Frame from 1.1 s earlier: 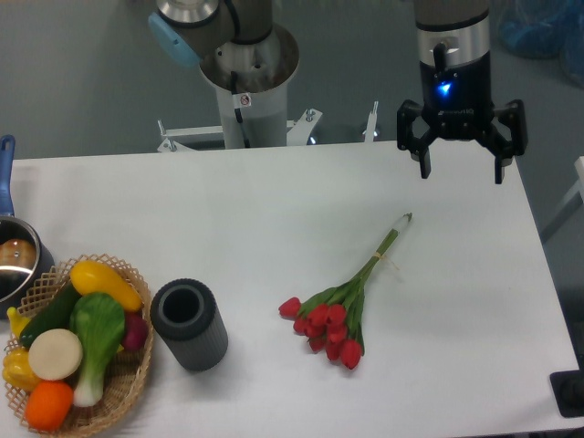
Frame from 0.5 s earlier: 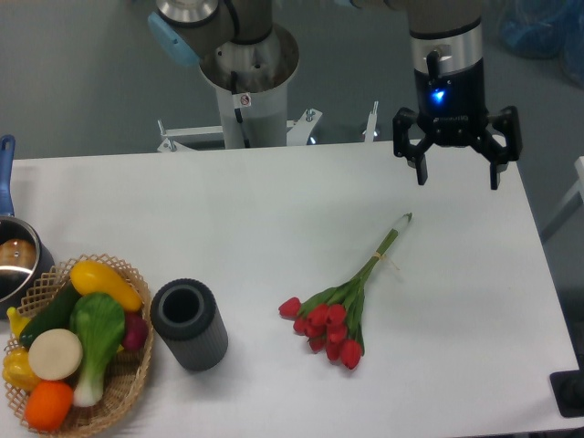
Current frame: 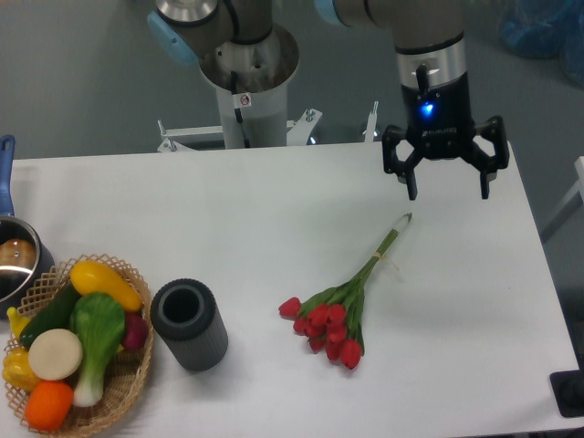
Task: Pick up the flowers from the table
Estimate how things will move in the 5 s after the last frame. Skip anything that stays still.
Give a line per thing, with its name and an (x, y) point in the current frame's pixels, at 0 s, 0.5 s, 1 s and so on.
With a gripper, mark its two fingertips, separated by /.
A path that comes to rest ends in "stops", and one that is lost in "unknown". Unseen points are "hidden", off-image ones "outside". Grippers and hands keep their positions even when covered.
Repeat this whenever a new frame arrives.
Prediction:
bouquet of red tulips: (344, 298) (344, 298) (344, 298) (344, 298) (344, 298) (344, 298) (344, 298) (344, 298) (345, 300) (347, 301) (350, 309)
gripper: (482, 194)/(417, 196) (435, 231)/(375, 226) (413, 267)/(359, 256) (401, 278)/(352, 261) (401, 274)/(358, 252) (394, 276)/(352, 253) (385, 281)/(346, 256) (383, 282)/(346, 255) (380, 280)/(354, 261) (375, 277)/(365, 271) (374, 276)/(370, 273)

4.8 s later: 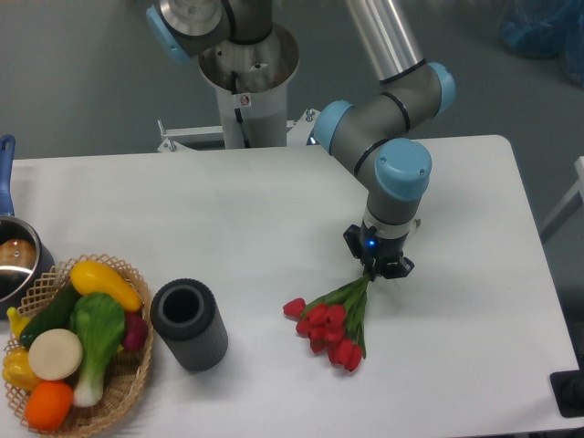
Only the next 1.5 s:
bouquet of red tulips: (348, 302) (352, 317) (356, 332) (360, 344)
gripper: (373, 276)/(368, 272) (384, 280)/(380, 277) (380, 295)/(375, 292) (392, 310)/(386, 307)

